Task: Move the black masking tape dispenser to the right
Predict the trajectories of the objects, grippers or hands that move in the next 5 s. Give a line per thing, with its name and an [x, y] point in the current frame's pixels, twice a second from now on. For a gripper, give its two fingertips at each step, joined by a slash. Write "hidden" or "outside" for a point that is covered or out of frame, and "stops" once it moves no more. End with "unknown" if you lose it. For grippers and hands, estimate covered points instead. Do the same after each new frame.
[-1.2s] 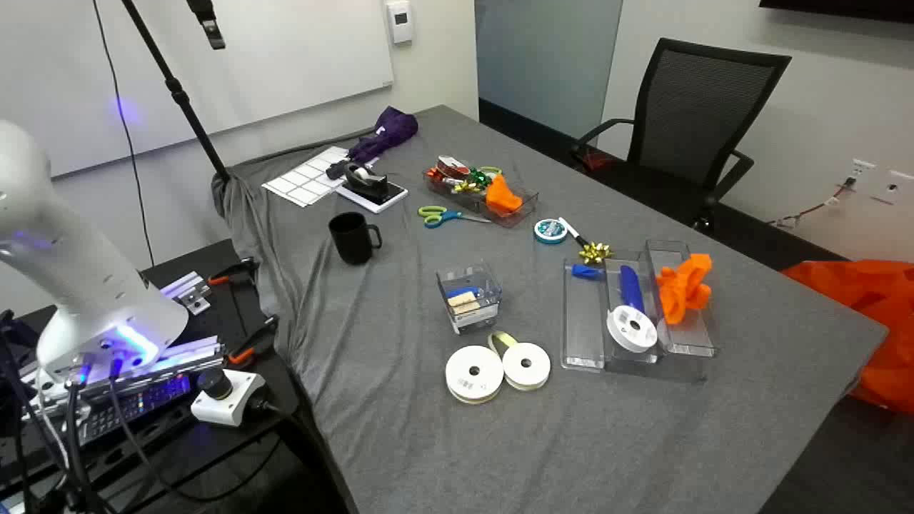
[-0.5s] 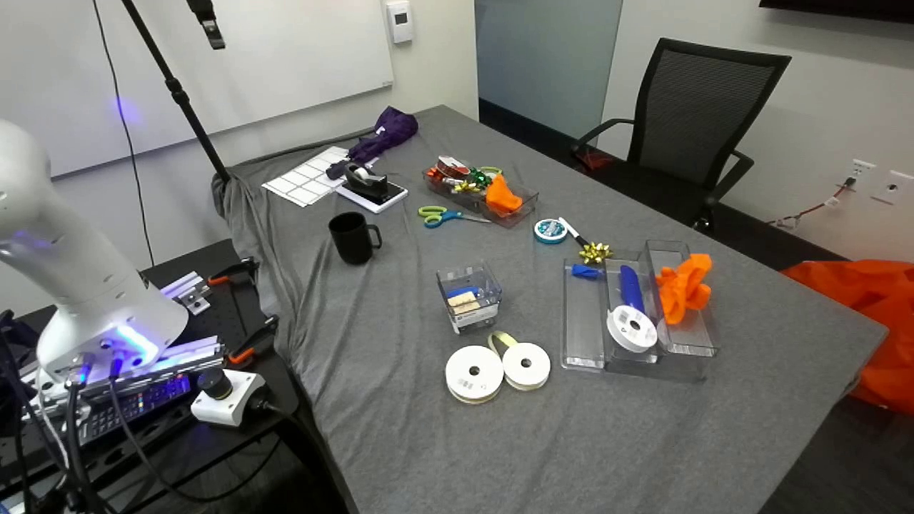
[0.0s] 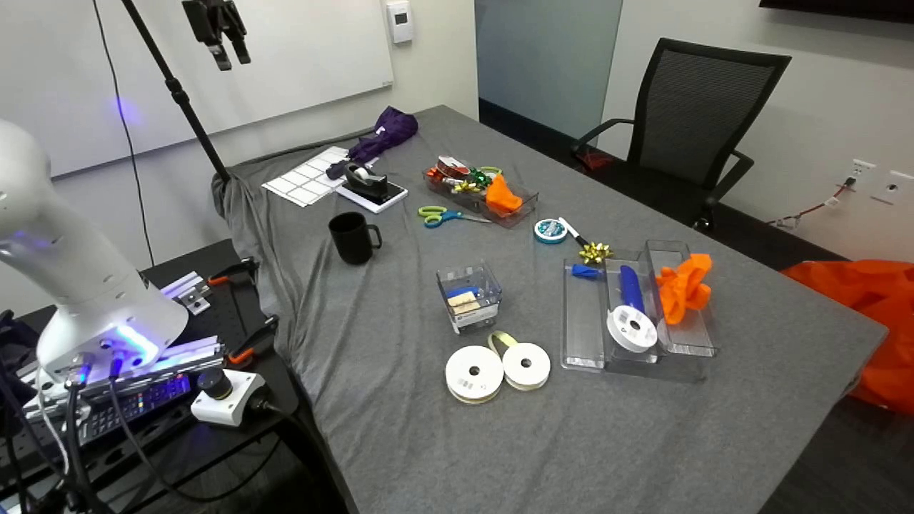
black tape dispenser: [367, 183] [367, 183] [367, 183] [367, 183] [367, 183] [367, 183] [367, 183] [367, 183] [367, 183] [363, 178] [352, 168]
gripper: [230, 66]/[246, 60] [279, 103]/[304, 90] [317, 125]/[344, 108] [319, 124]/[346, 108] [336, 152]/[361, 136] [344, 169]/[368, 155] [348, 175]/[371, 162] [349, 187]/[367, 176] [352, 186]/[367, 177] [348, 186]/[362, 176] [337, 180]/[346, 169]

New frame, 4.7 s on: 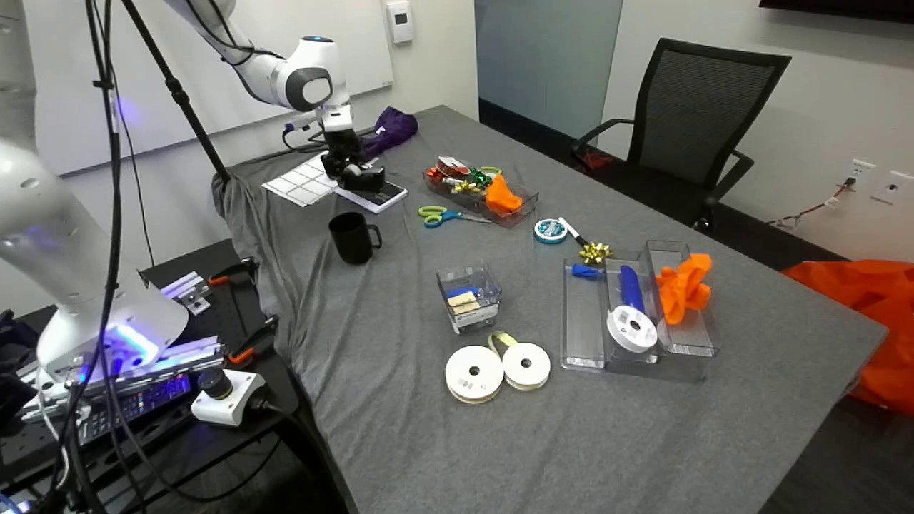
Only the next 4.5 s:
black tape dispenser: [361, 176] [348, 165] [340, 162] [339, 166] [343, 185] [345, 212] [345, 257] [363, 288] [373, 307] [374, 307]
gripper: [344, 185]/[357, 175] [333, 178]/[339, 166] [327, 176]/[328, 164] [326, 180]/[326, 167] [338, 204]/[333, 190] [339, 234]/[328, 218] [340, 286]/[327, 270] [362, 313]/[348, 299] [370, 333]/[356, 316] [378, 324]/[358, 299]

